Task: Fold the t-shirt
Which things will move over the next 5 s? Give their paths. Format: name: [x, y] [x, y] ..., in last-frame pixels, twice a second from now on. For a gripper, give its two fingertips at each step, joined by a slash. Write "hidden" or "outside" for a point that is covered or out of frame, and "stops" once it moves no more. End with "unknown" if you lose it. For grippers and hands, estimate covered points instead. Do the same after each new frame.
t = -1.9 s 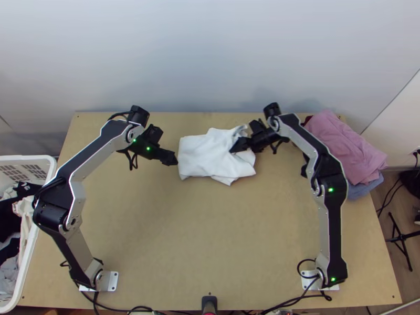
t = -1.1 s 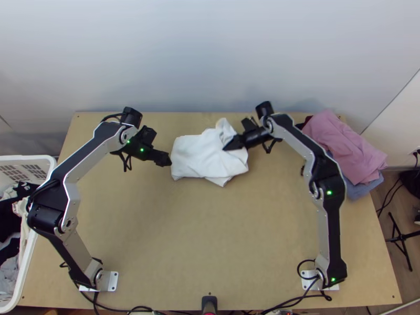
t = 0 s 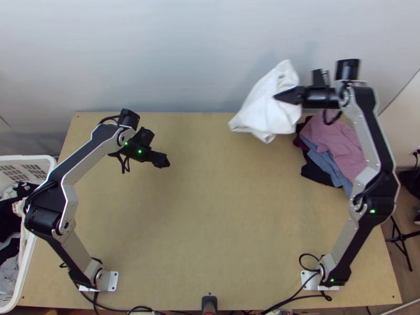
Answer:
white t-shirt: [270, 105] [312, 103] [335, 110] [343, 122] [343, 138] [346, 143] [346, 144] [347, 145] [347, 145] [345, 146] [340, 147]
robot's left gripper: [154, 161]/[169, 166] [154, 162]/[170, 167] [154, 162]/[169, 168] [154, 164]/[169, 170] [154, 166]/[169, 171] [153, 167]/[168, 172] [152, 167]/[167, 172] [152, 168]/[167, 174] [148, 169]/[164, 174] [143, 169]/[159, 174] [141, 169]/[156, 174]
robot's right gripper: [271, 96]/[273, 98] [314, 92]/[316, 94] [339, 100]/[341, 102] [354, 117]/[356, 119] [358, 142]/[359, 145] [360, 152]/[362, 157] [367, 148]/[373, 161] [384, 138]/[394, 151] [372, 119]/[373, 119] [336, 129]/[336, 129] [326, 140]/[326, 140]

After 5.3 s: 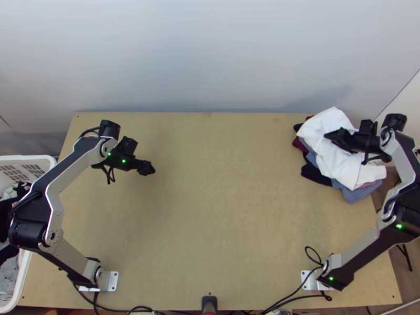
robot's left gripper: [140, 168]/[155, 173] [137, 167]/[152, 172] [133, 172]/[149, 177] [127, 169]/[146, 177] [109, 168]/[131, 178] [102, 183]/[127, 194] [108, 187]/[131, 197] [111, 189]/[134, 200] stops
robot's right gripper: [322, 135]/[331, 142] [331, 121]/[345, 130] [336, 136]/[352, 141] [345, 158]/[373, 162] [348, 180]/[381, 186] [339, 182]/[372, 185] [321, 187]/[351, 185] [315, 192]/[344, 191] [325, 193]/[355, 195] [338, 196]/[369, 200] [339, 196]/[370, 201]

